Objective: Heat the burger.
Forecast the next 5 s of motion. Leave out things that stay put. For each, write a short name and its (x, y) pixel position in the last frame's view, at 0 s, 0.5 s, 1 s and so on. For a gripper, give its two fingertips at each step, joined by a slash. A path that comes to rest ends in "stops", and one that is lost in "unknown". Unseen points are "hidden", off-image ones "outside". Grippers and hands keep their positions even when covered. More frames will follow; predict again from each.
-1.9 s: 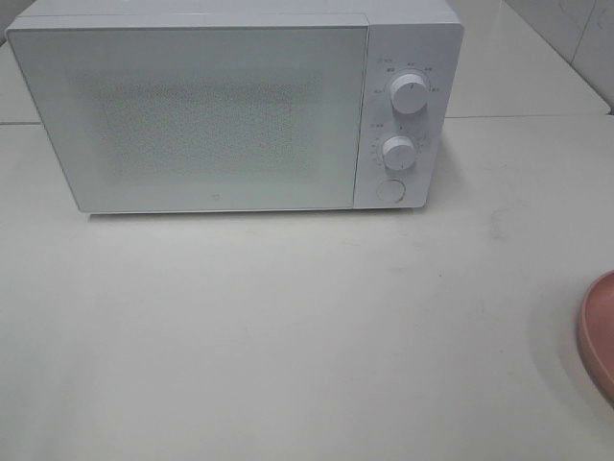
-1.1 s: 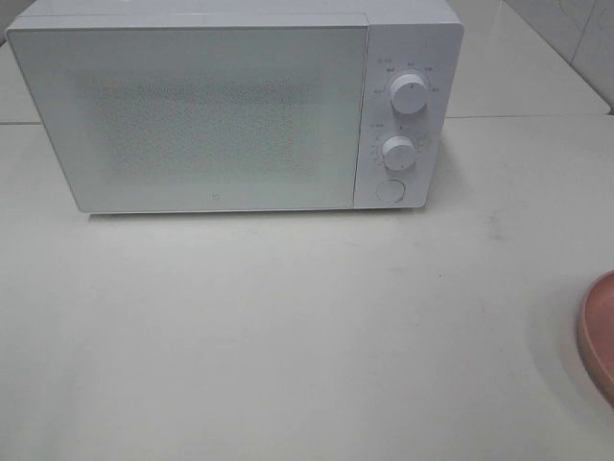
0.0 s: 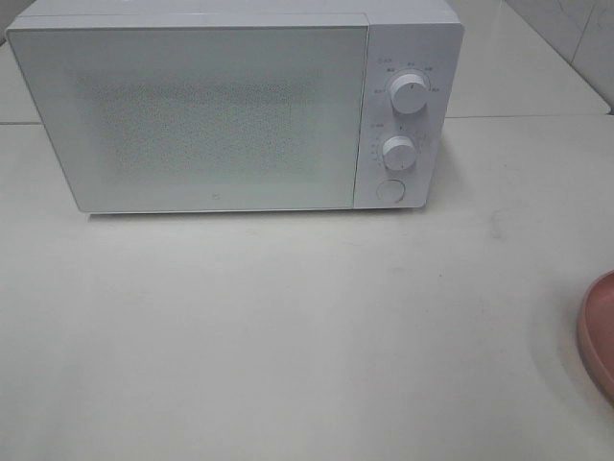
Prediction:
black robot gripper: outside (569, 149)/(572, 129) (518, 154)/(520, 135) (460, 181)/(462, 163) (399, 232)/(402, 214) (375, 232)/(381, 216) (377, 213)/(385, 199) (410, 196)/(416, 210) (423, 200)/(427, 221) (415, 221)/(418, 240) (401, 209)/(403, 227)

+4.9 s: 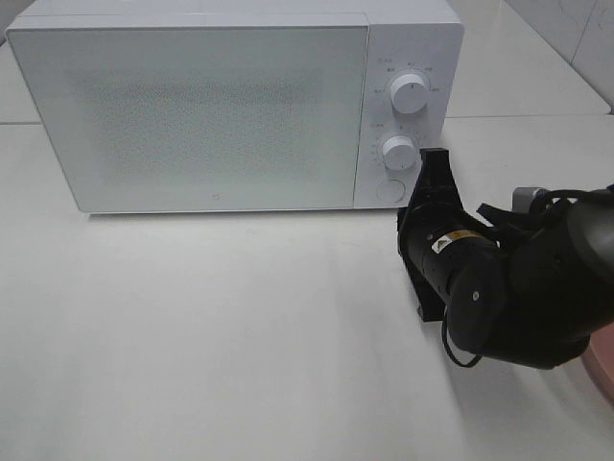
white microwave door: (201, 116) (201, 116) (201, 116) (201, 116) (201, 117) (169, 162) (142, 198) stops
black robot gripper: (402, 212)/(404, 230) (399, 196)/(401, 212) (393, 192)/(395, 206) (389, 187)/(390, 200) (387, 184)/(388, 197) (386, 184)/(387, 197) (386, 184)/(387, 197) (387, 186)/(388, 201) (390, 204)/(390, 219) (404, 241)/(406, 253) (439, 272)/(447, 279)

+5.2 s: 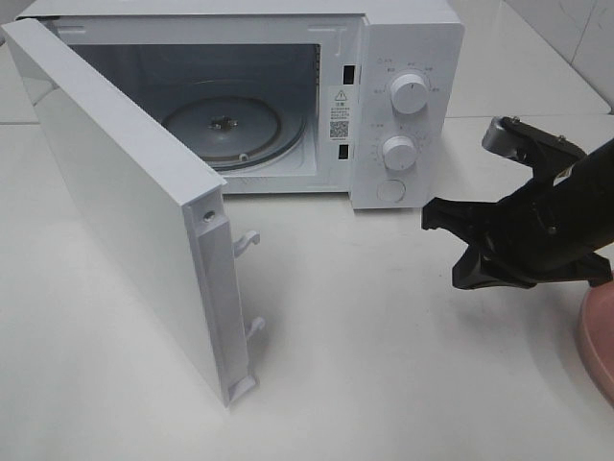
black robot gripper: (455, 279)/(463, 284) (518, 340)/(537, 332) (543, 349)/(584, 328) (558, 355)/(608, 328) (542, 372)/(601, 338) (549, 381)/(600, 348) (590, 378)/(609, 359) (605, 359)/(612, 346) (608, 346)/(612, 334) (607, 338)/(612, 327) (602, 319)/(611, 305)

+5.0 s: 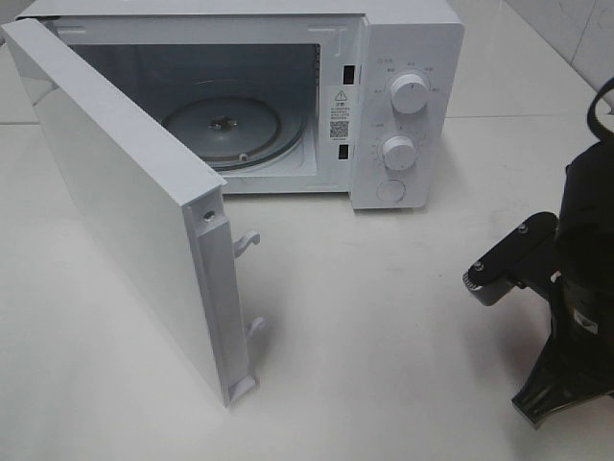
pink plate: hidden (581, 271) (562, 265) (529, 254) (497, 244) (432, 248) (397, 263) (355, 242) (313, 236) (282, 219) (255, 193)
burger: hidden (608, 225) (580, 215) (533, 198) (486, 181) (406, 181) (366, 208) (325, 195) (281, 194) (260, 178) (235, 154)
black robot gripper: (602, 319)/(611, 305) (597, 309)/(606, 294) (587, 285)/(595, 268) (574, 251)/(580, 232) (561, 217)/(566, 196) (489, 221)/(489, 200) (446, 234)/(447, 213) (407, 207)/(406, 189) (366, 196)/(365, 179) (336, 178)/(335, 161) (305, 155)/(304, 139)

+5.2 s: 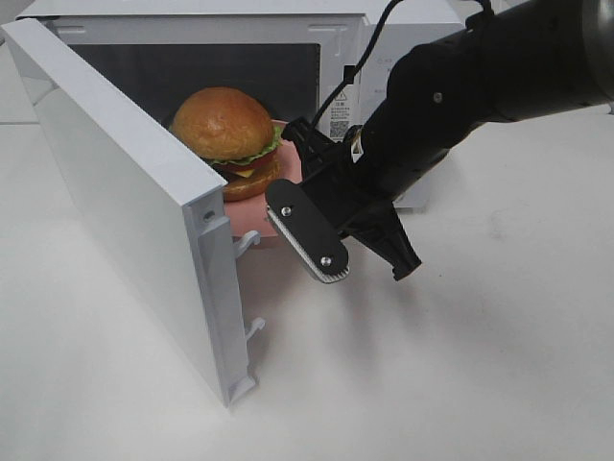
pink plate: (245, 182) (234, 175) (224, 154) (221, 134) (219, 133) stops
burger: (224, 144) (215, 148) (204, 123) (201, 106) (200, 103) (199, 100) stops
black robot gripper: (293, 146)/(292, 131) (274, 143)/(273, 129) (262, 122)/(261, 108) (251, 107)/(250, 93) (249, 106)/(247, 89) (246, 106)/(244, 85) (244, 106)/(241, 81) (258, 130)/(249, 72) (285, 179)/(274, 81) (315, 232)/(305, 92) (342, 249)/(369, 91)

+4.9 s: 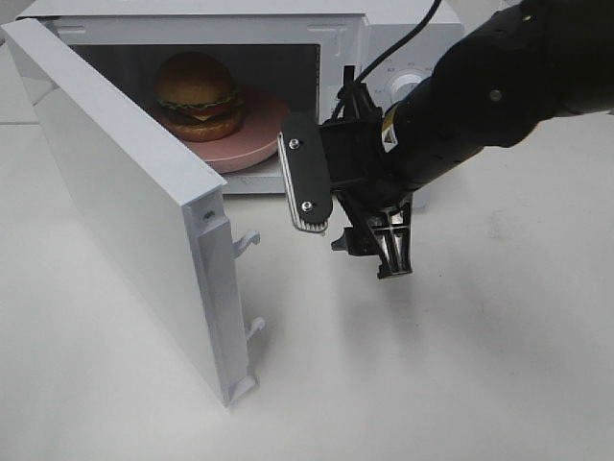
black robot gripper: (336, 246)/(347, 90) (385, 268)/(429, 131) (452, 294)/(505, 182) (547, 318)/(606, 208) (607, 334)/(612, 312) outside outside outside outside outside outside

